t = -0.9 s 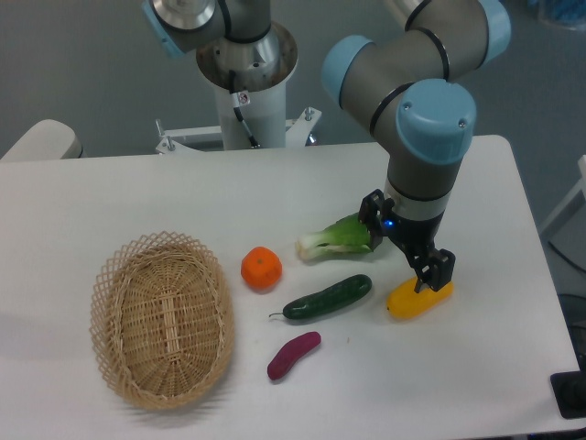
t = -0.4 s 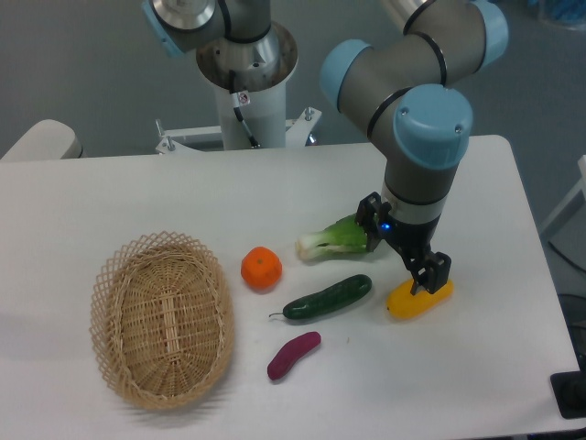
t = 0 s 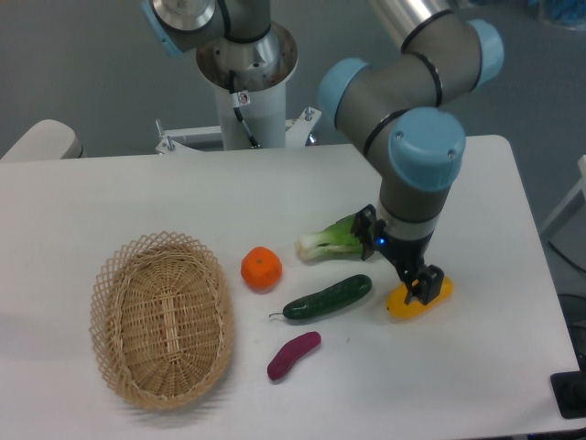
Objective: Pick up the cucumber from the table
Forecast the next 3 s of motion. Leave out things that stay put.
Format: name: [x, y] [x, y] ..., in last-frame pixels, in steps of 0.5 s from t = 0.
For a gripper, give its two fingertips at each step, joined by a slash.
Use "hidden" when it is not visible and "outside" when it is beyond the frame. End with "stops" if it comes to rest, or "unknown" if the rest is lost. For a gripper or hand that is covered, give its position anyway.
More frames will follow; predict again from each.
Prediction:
dark green cucumber: [327, 299] [327, 299] [327, 299] [329, 301] [333, 304] [345, 313] [344, 322]
gripper: [408, 297]/[368, 257] [389, 320]/[352, 283] [367, 321]/[332, 287] [347, 315]/[315, 281] [340, 308]/[333, 300] [357, 314]/[349, 306] [350, 326]/[339, 318]

